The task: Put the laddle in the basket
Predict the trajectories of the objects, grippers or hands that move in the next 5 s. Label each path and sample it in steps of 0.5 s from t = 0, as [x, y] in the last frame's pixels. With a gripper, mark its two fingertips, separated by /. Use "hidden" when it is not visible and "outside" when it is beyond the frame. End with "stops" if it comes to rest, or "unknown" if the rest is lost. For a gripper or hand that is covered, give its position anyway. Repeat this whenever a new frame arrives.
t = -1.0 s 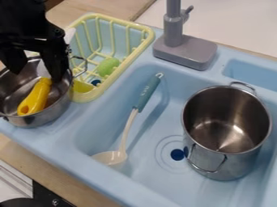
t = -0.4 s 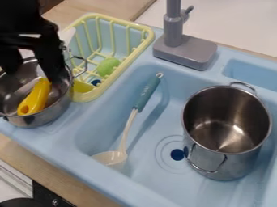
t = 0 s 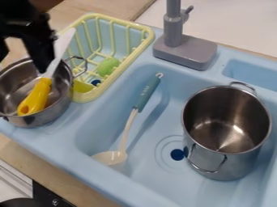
black robot gripper: [0, 62]/[43, 73] [41, 60]/[87, 75] [109, 72]/[153, 89] [143, 81]/[184, 97] [145, 88]/[185, 103] [135, 91]/[175, 106] [130, 87]/[170, 102] [133, 92]/[172, 105] [139, 93]/[177, 106] [139, 97]/[170, 109] [142, 101]/[162, 109]

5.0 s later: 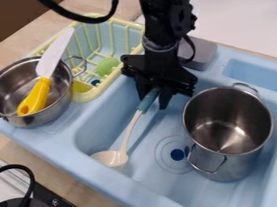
white ladle with teal handle: [131, 125] [134, 126] [134, 112] [135, 98] [132, 76] [128, 51] [120, 35] [111, 21] [107, 27] [104, 39] [103, 46]
black robot gripper: [142, 101]/[162, 109] [141, 96]/[158, 102] [137, 78]/[156, 83] [134, 60]/[154, 64] [127, 37]/[146, 39] [119, 13]/[137, 13] outside outside outside outside [90, 20]/[105, 20]

